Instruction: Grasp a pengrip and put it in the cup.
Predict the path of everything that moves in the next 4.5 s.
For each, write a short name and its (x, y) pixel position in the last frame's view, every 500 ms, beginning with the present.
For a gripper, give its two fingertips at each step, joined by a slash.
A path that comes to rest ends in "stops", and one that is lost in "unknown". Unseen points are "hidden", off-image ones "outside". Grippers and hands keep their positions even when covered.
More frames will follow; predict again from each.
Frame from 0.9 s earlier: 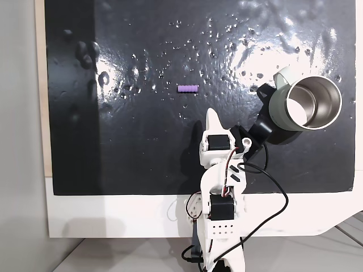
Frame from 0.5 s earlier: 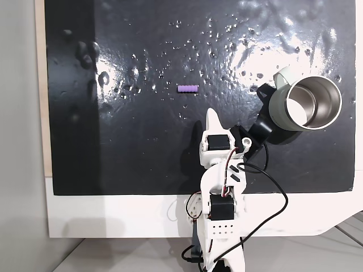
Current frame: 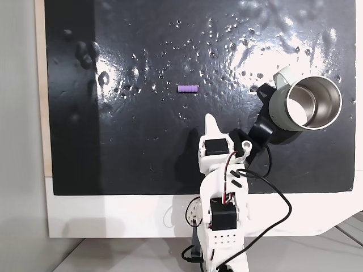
purple pen grip: (188, 89) (188, 89) hidden hidden hidden hidden hidden hidden (248, 88) (313, 91)
gripper: (213, 117)/(213, 117) (197, 108)/(197, 108) (182, 99)/(184, 74) (184, 97)/(187, 74) (188, 98)/(191, 76) (191, 99)/(193, 89) (195, 95)/(195, 94) (202, 89)/(202, 88) (264, 90)/(264, 89) (334, 97)/(335, 96)

